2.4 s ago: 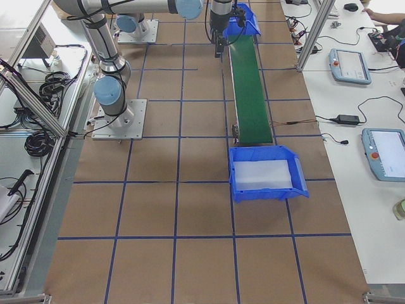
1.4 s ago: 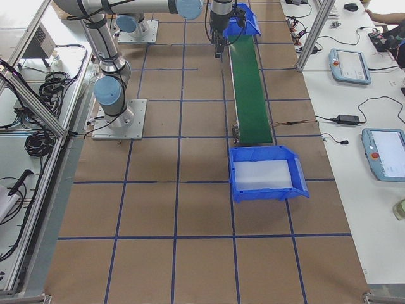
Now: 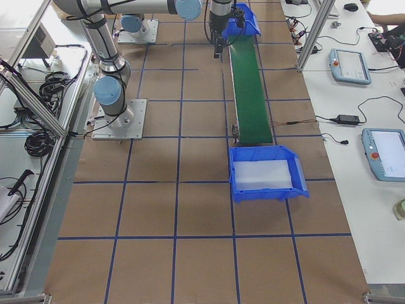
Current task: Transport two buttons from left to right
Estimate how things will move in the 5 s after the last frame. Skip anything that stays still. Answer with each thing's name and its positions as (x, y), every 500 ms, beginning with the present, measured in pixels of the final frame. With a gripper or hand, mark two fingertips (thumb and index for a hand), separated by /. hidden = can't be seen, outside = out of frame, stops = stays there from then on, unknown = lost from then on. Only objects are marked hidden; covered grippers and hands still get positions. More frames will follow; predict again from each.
robot's left gripper: outside/(231, 2) outside/(230, 6) (233, 0)/(226, 7) (237, 6)/(228, 12) (238, 9)/(228, 14) (236, 10)/(226, 16) (238, 14)/(228, 19) (239, 16)/(229, 21) stops

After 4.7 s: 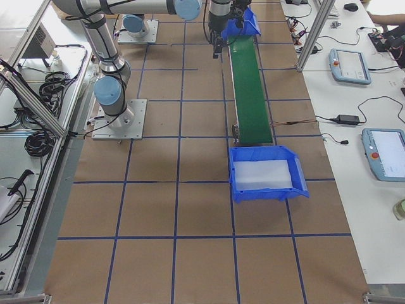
robot's left gripper: (241, 18)/(231, 24) (240, 19)/(231, 24) (239, 20)/(231, 25) (238, 22)/(231, 27) (237, 19)/(233, 22) (232, 3)/(228, 6) outside (228, 6)/(225, 9) (231, 20)/(230, 24) (237, 32)/(236, 37) (239, 25)/(237, 32)

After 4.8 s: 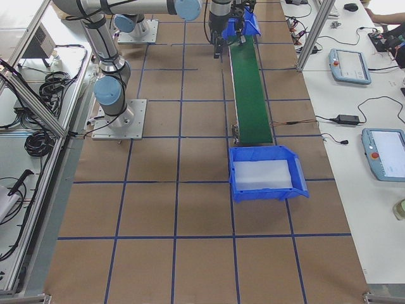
yellow-capped push button: (239, 39) (238, 40) (237, 41) (236, 42) (236, 44) (236, 46) (236, 47) (236, 48) (237, 50) stops
robot's left gripper: (239, 29)/(237, 34) (239, 19)/(236, 28) (233, 6)/(231, 16) outside/(226, 4) outside outside outside/(220, 1) stops

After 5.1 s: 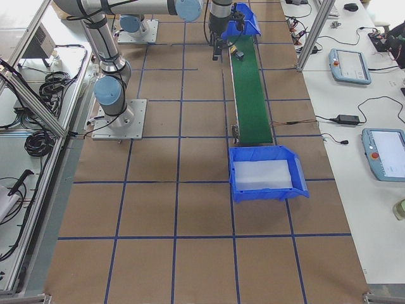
yellow-capped push button: (237, 53) (237, 55) (237, 56) (238, 58) (238, 59) (239, 61) (239, 62) (239, 64) (239, 65) stops
robot's right gripper: (212, 47)/(214, 60) (214, 46)/(216, 59) (216, 45)/(217, 58) (219, 45)/(216, 58) (222, 47)/(218, 60) (226, 50)/(219, 62) (229, 50)/(221, 62) (231, 51)/(223, 64) (239, 54)/(229, 66) (254, 53)/(245, 65) (258, 61)/(249, 71)

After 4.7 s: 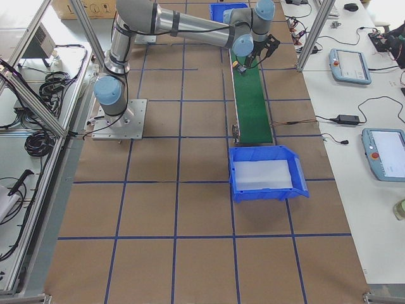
yellow-capped push button: (239, 67) (239, 69) (240, 70) (240, 72) (240, 74) (240, 77) (240, 80) (240, 103) (239, 126) (239, 150) (241, 159)
human hand: outside outside (378, 29)/(375, 25) (375, 25)/(372, 21) (372, 21)/(370, 18) stops
robot's left gripper: outside/(221, 3) outside/(221, 1) outside/(221, 1) outside/(221, 1) outside outside outside outside/(229, 6) (236, 5)/(231, 12) (241, 14)/(235, 21) (242, 18)/(236, 24)
robot's right gripper: (257, 56)/(248, 68) (257, 61)/(248, 72) (252, 64)/(244, 74) (248, 69)/(239, 78) (247, 71)/(238, 79) (245, 74)/(239, 81) (244, 80)/(241, 85) (252, 94)/(251, 100) (249, 122)/(250, 130) (243, 147)/(244, 156) (245, 159)/(246, 168)

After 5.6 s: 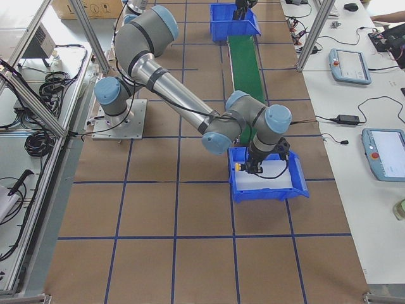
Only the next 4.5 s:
yellow-capped push button: (245, 167) (246, 170) (246, 172) (247, 174) stops
robot's left gripper: (241, 21)/(235, 27) (241, 23)/(235, 28) (239, 24)/(234, 28) (238, 24)/(233, 28) (238, 24)/(234, 28) (239, 21)/(236, 23) (239, 12)/(236, 15) (236, 3)/(234, 6) (235, 6)/(234, 9) (238, 14)/(237, 18)
robot's right gripper: (249, 164)/(250, 172) (248, 165)/(249, 174) (248, 168)/(249, 176) (250, 171)/(251, 179) (251, 172)/(252, 180) (251, 172)/(252, 180) (251, 172)/(252, 180) (251, 171)/(253, 182) (259, 161)/(261, 173) (269, 120)/(274, 130)

